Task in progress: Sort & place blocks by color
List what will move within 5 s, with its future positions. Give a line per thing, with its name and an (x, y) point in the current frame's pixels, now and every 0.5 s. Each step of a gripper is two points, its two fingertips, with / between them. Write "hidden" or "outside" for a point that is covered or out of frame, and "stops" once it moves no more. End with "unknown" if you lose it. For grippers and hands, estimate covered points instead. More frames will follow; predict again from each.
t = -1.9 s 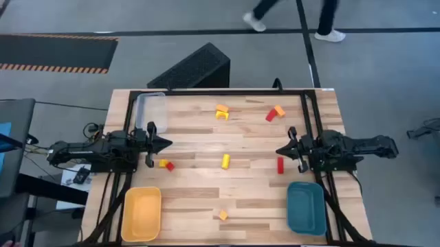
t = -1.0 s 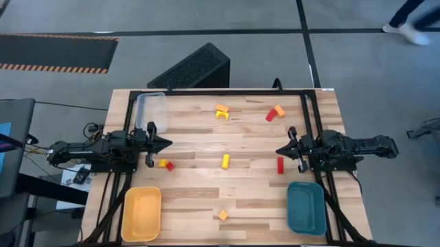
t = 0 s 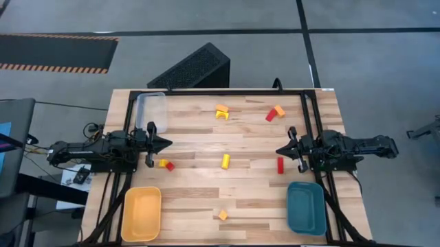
robot's left gripper: (173, 143)/(173, 143) (173, 143)/(173, 143) (167, 124)/(167, 124) (164, 120)/(164, 120) (167, 120)/(167, 120) (167, 112)/(168, 114) (168, 113)/(172, 118) (170, 114)/(174, 119) (169, 106)/(173, 112) (176, 105)/(180, 110) (175, 105)/(179, 109)
robot's right gripper: (276, 153)/(276, 151) (276, 153)/(276, 151) (275, 150)/(275, 148) (275, 143)/(275, 142) (280, 123)/(280, 122) (259, 103)/(259, 103) (248, 97)/(248, 96) (237, 108)/(238, 107) (256, 96)/(262, 93) (272, 99)/(282, 93) (274, 100)/(283, 95)

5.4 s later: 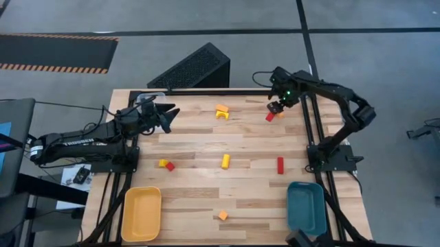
orange rectangular block: (280, 110) (280, 110) (280, 110) (281, 110) (279, 110) hidden (258, 152) (254, 159) (259, 172) (282, 188) (299, 197)
robot's left gripper: (175, 105)/(179, 109) (176, 106)/(180, 110) (176, 107)/(180, 111) (176, 107)/(180, 112) (177, 109)/(181, 114) (181, 116)/(184, 123) (182, 123)/(184, 130) (182, 131)/(184, 138) (189, 142)/(191, 149) (193, 143)/(195, 149) (193, 141)/(196, 148)
robot's right gripper: (279, 112)/(288, 107) (278, 116)/(286, 111) (277, 116)/(286, 111) (280, 114)/(285, 112) (281, 111)/(286, 109) (278, 129)/(283, 128) (264, 154)/(269, 153) (253, 166)/(257, 163) (261, 176)/(264, 172) (285, 197)/(288, 192) (306, 204)/(309, 198)

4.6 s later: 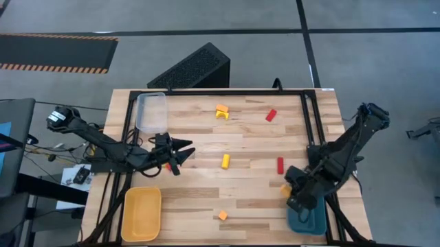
orange rectangular block: (287, 191) (300, 198) (303, 204) (304, 203) stops
robot's left gripper: (193, 142)/(195, 148) (193, 141)/(196, 148) (194, 143)/(196, 150) (193, 144)/(196, 151) (193, 142)/(195, 149) (189, 136)/(192, 143) (188, 134)/(192, 141) (186, 122)/(189, 130) (176, 112)/(179, 121) (174, 107)/(176, 116) (178, 99)/(183, 106)
robot's right gripper: (293, 198)/(296, 193) (307, 204)/(310, 199) (310, 210)/(312, 204) (306, 208)/(309, 202) (308, 207)/(311, 195) (296, 195)/(301, 185) (264, 173)/(270, 164) (233, 152)/(241, 144) (210, 126)/(218, 119) (206, 95)/(215, 88) (222, 108)/(228, 102)

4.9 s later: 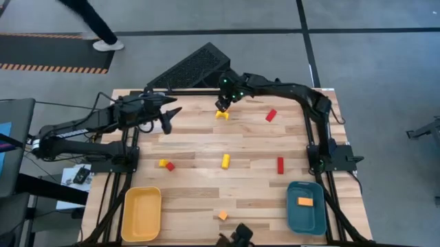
orange rectangular block: (222, 108) (223, 108) (232, 112) (240, 117) (242, 118) (242, 119) (242, 120) (241, 119) hidden (240, 152) (256, 156)
robot's left gripper: (177, 99)/(182, 107) (183, 96)/(189, 103) (182, 95)/(188, 101) (182, 96)/(187, 102) (180, 97)/(185, 103) (179, 99)/(184, 105) (179, 99)/(184, 106) (180, 102)/(185, 109) (184, 112)/(187, 120) (189, 115)/(191, 124) (195, 109)/(196, 117)
robot's right gripper: (220, 104)/(226, 98) (224, 112)/(228, 106) (226, 110)/(229, 106) (241, 115)/(242, 113) (238, 111)/(243, 105) (239, 121)/(245, 112) (242, 121)/(248, 115) (241, 120)/(244, 117) (234, 129)/(238, 126) (238, 158)/(243, 155) (257, 173)/(259, 169)

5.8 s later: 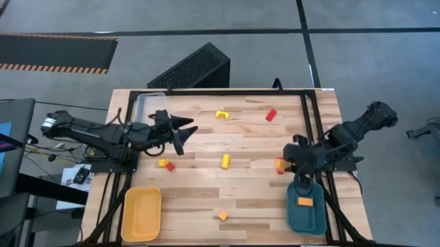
orange rectangular block: (283, 164) (302, 195) hidden hidden hidden (302, 213) stops
robot's left gripper: (194, 120)/(198, 127) (214, 132)/(218, 139) (216, 131)/(220, 138) (216, 132)/(220, 139) (213, 127)/(217, 134) (195, 121)/(200, 128) (187, 128)/(191, 135) (185, 135)/(188, 143) (191, 146)/(191, 155) (194, 162)/(194, 170) (191, 175)/(192, 183)
robot's right gripper: (286, 172)/(286, 166) (307, 201)/(307, 194) (310, 217)/(309, 210) (305, 218)/(306, 208) (295, 210)/(298, 199) (271, 181)/(277, 172) (249, 172)/(254, 164) (231, 165)/(235, 159) (222, 194)/(226, 188) (225, 219)/(226, 205) (224, 219)/(217, 205)

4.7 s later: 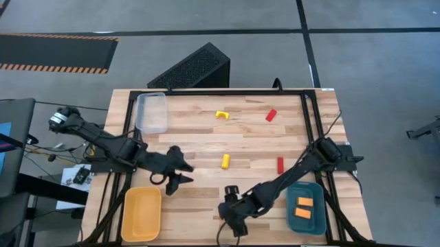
robot's left gripper: (193, 172)/(193, 180) (191, 175)/(192, 183) (191, 175)/(192, 184) (192, 173)/(193, 182) (196, 158)/(198, 167) (197, 156)/(199, 165) (197, 157)/(199, 166) (196, 151)/(199, 159) (195, 142)/(199, 149) (190, 130)/(194, 138) (190, 130)/(194, 139)
robot's right gripper: (226, 223)/(224, 207) (223, 222)/(215, 210) (228, 224)/(220, 213) (226, 217)/(223, 212) (259, 208)/(260, 203) (296, 204)/(300, 200) (291, 202)/(296, 199) (289, 204)/(299, 196) (294, 206)/(304, 197) (275, 214)/(283, 204) (248, 210)/(253, 199)

